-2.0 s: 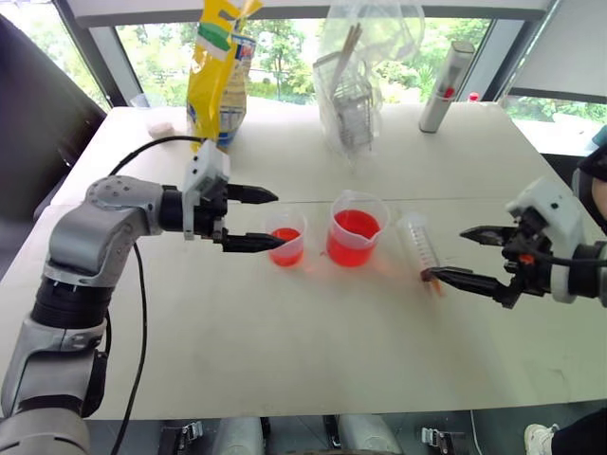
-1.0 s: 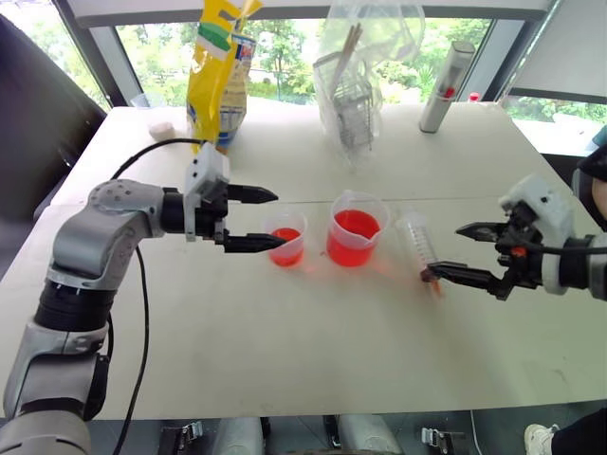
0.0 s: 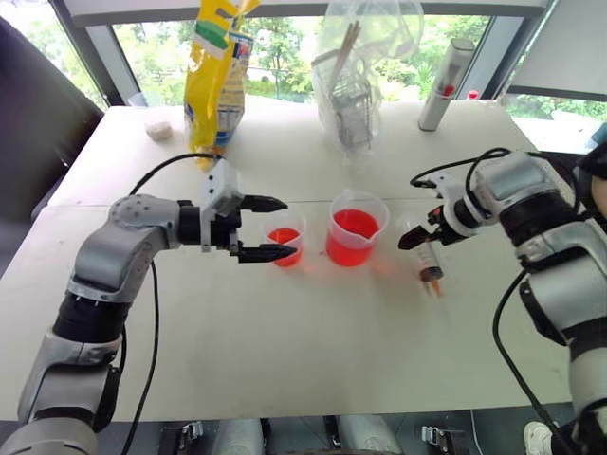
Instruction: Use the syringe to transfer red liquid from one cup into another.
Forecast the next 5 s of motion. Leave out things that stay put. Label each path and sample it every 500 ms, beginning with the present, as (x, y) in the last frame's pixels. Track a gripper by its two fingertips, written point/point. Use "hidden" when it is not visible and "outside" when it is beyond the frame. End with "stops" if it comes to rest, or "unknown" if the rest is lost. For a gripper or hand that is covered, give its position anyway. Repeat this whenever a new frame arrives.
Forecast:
clear plastic syringe with orange tip: (421, 246) (426, 247) (446, 182) (395, 128) (370, 178) (363, 190) (360, 194) (361, 193) (361, 191) (361, 186) (360, 184)
left gripper: (298, 250)/(288, 206) (293, 249)/(283, 205) (300, 227)/(291, 183) (306, 203)/(301, 158) (334, 174)/(332, 126) (358, 169)/(355, 123) (369, 158)/(363, 143) (377, 151)/(371, 141) (377, 146)/(372, 136) (378, 137)/(373, 127) (377, 136)/(375, 117)
right gripper: (398, 246)/(422, 233) (405, 246)/(419, 228) (421, 177)/(436, 167) (369, 127)/(396, 117) (349, 175)/(377, 164) (344, 186)/(372, 176) (340, 191)/(367, 181) stops

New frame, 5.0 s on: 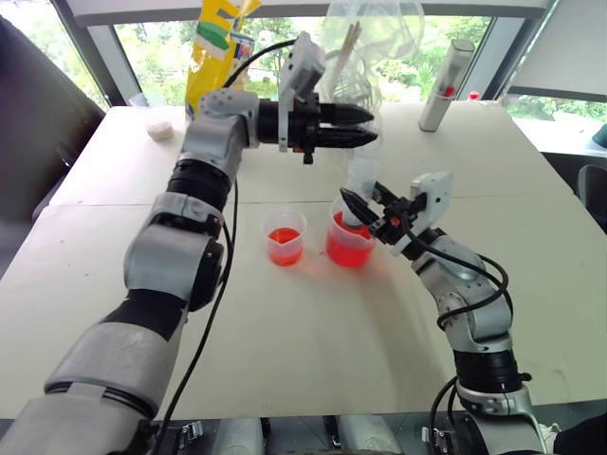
clear plastic syringe with orange tip: (360, 184) (357, 191) (359, 110) (291, 130) (303, 127) (294, 153) (284, 182) (281, 184) (279, 186) (277, 187) (281, 180)
left gripper: (377, 136)/(375, 117) (352, 125)/(342, 82) (298, 147)/(288, 106) (273, 155)/(260, 118) (282, 149)/(268, 116) (277, 148)/(265, 111) (272, 148)/(262, 105) (276, 147)/(268, 116) (279, 146)/(274, 128) (282, 146)/(279, 137) (283, 144)/(277, 131)
right gripper: (340, 188)/(367, 179) (338, 198)/(363, 188) (333, 126)/(365, 111) (267, 141)/(297, 129) (277, 137)/(307, 127) (272, 161)/(299, 150) (266, 189)/(288, 177) (262, 189)/(285, 176) (259, 189)/(282, 175) (255, 187)/(279, 173) (260, 180)/(284, 166)

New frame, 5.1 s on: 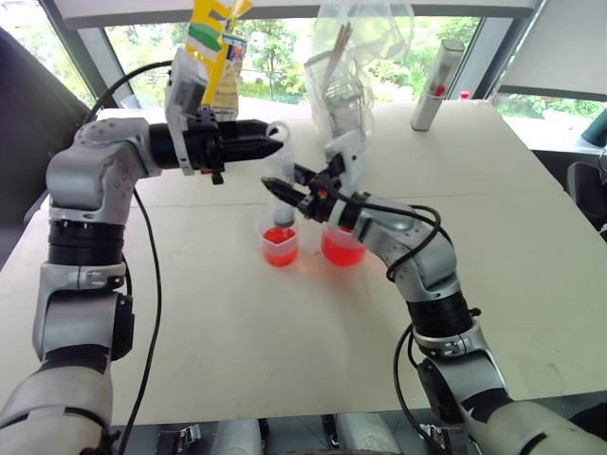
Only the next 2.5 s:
clear plastic syringe with orange tip: (282, 178) (276, 168) (394, 101) (426, 151) (419, 207) (418, 242)
left gripper: (284, 144)/(277, 130) (255, 147)/(237, 115) (265, 200)/(251, 164) (272, 224)/(261, 186) (276, 237)/(264, 198) (274, 246)/(263, 207)
right gripper: (261, 179)/(285, 165) (255, 169)/(281, 155) (373, 96)/(394, 91) (405, 149)/(422, 143) (398, 199)/(417, 193) (401, 223)/(435, 209)

